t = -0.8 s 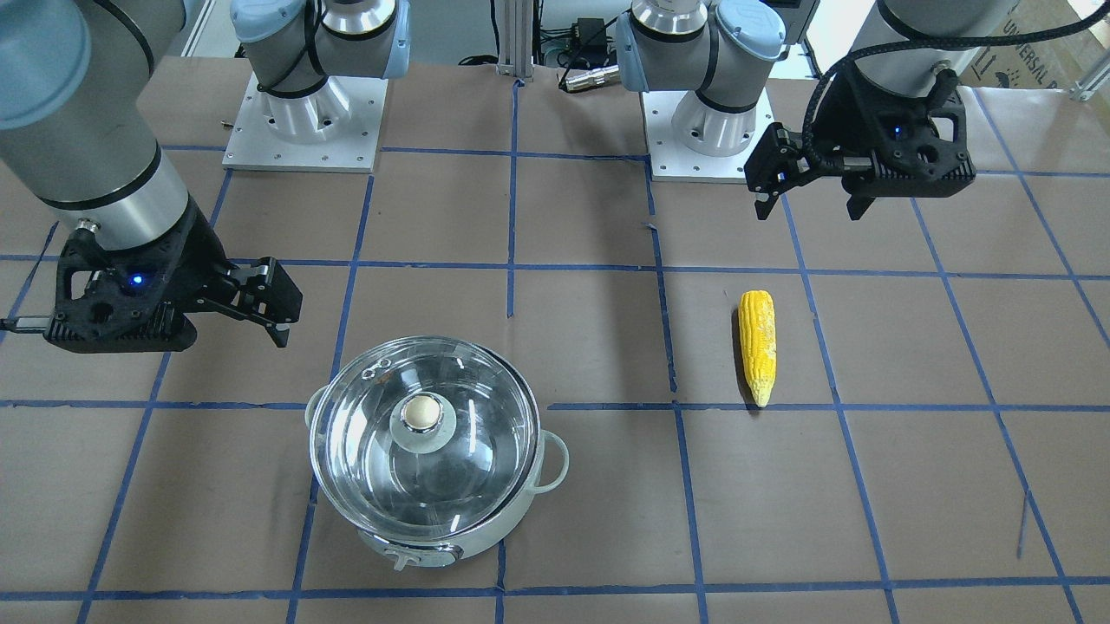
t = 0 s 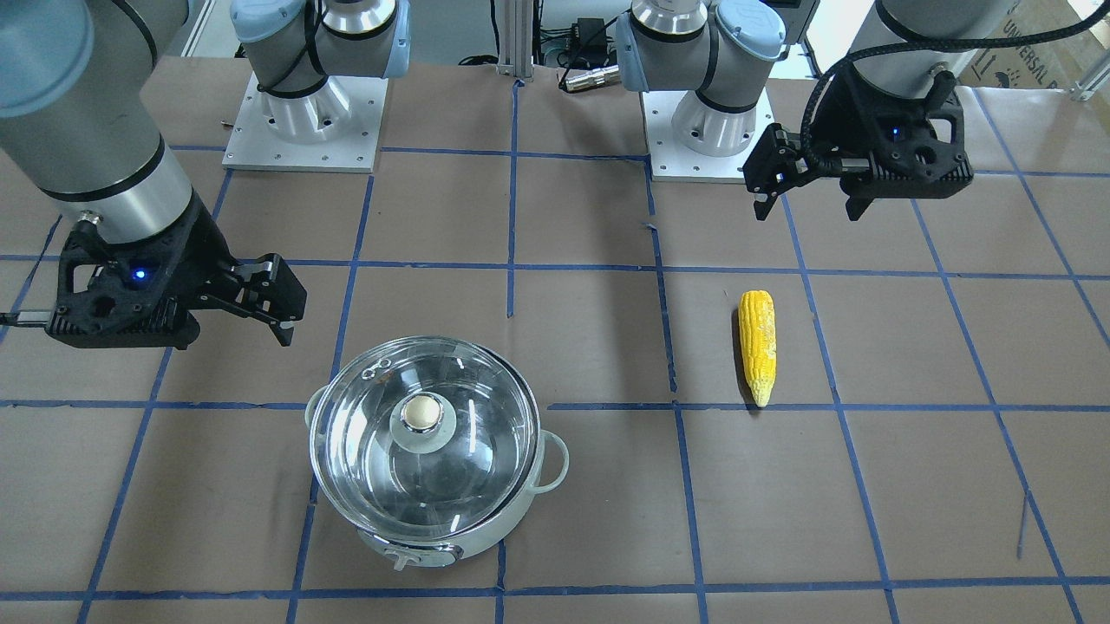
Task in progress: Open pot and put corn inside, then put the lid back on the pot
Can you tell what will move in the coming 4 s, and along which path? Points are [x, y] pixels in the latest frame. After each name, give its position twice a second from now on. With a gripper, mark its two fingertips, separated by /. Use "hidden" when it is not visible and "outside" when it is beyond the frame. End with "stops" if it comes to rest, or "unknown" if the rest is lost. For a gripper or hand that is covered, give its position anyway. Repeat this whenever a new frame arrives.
robot's right gripper: [282, 342]/[187, 345] [364, 364]/[271, 365] [450, 408]/[361, 405] [462, 437]/[380, 429] [459, 439]/[377, 431] [459, 436]/[377, 427] [459, 434]/[378, 425] [459, 433]/[382, 425] [441, 428]/[398, 423]

